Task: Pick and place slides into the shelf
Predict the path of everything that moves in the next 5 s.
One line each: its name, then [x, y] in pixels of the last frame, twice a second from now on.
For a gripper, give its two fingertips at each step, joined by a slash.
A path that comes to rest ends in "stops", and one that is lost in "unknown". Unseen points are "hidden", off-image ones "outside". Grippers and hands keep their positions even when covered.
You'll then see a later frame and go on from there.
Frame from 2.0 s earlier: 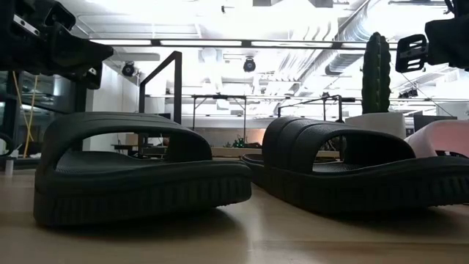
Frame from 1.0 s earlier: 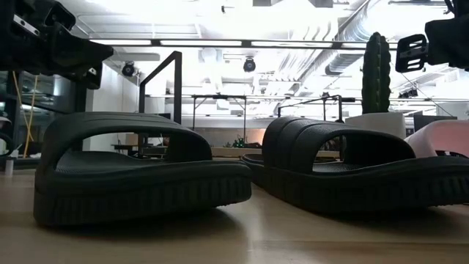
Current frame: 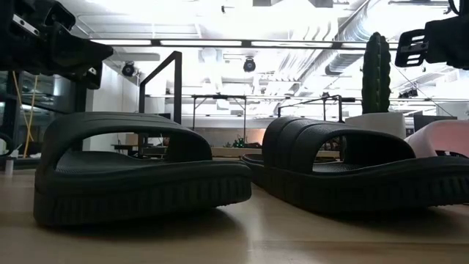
robot's left gripper: [111, 51]/[111, 51] [112, 52]/[112, 52] [114, 55]/[114, 55] [115, 57]/[115, 56] [116, 50]/[116, 50] [117, 46]/[117, 46] [108, 8]/[108, 8] outside outside outside outside
robot's right gripper: [429, 25]/[429, 25] [429, 24]/[429, 24] [391, 35]/[391, 35] [378, 45]/[378, 45] [376, 47]/[376, 47] [376, 38]/[376, 39] outside outside outside outside outside

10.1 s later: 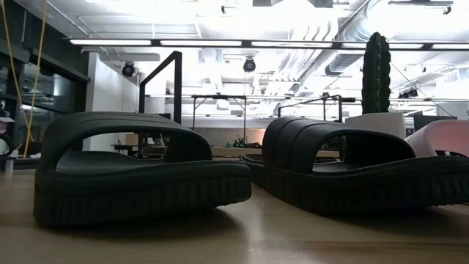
robot's right gripper: outside outside outside outside outside/[453, 98] outside/[439, 94] outside outside outside outside/[462, 127] outside/[468, 132]

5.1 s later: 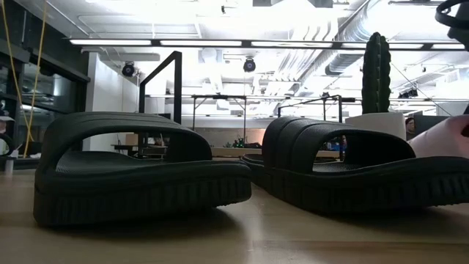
pink slide sandal: [459, 146] [436, 114] [412, 73] [393, 48] [381, 38] [368, 46] [340, 61] [325, 70] [317, 75] [306, 93] [300, 106]
robot's right gripper: [467, 130]/[467, 130] [435, 97]/[435, 97] [397, 43]/[397, 43] [364, 31]/[364, 31] [352, 24]/[352, 24] [336, 34]/[336, 34] [313, 53]/[313, 53] [304, 64]/[304, 64] [296, 67]/[296, 67] [288, 84]/[288, 84] [282, 102]/[282, 102]

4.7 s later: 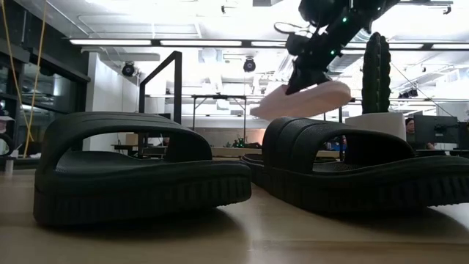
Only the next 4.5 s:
pink slide sandal: [301, 102] [299, 109] [298, 112] [295, 122] [293, 131] [294, 134] [297, 137] [299, 138] stops
robot's right gripper: [284, 94]/[284, 94] [282, 102]/[282, 102] [283, 103]/[283, 103] [282, 108]/[282, 108] [278, 123]/[278, 123] [281, 124]/[281, 124] [287, 128]/[287, 128] [287, 130]/[285, 127] [294, 134]/[290, 130] [294, 134]/[291, 130]

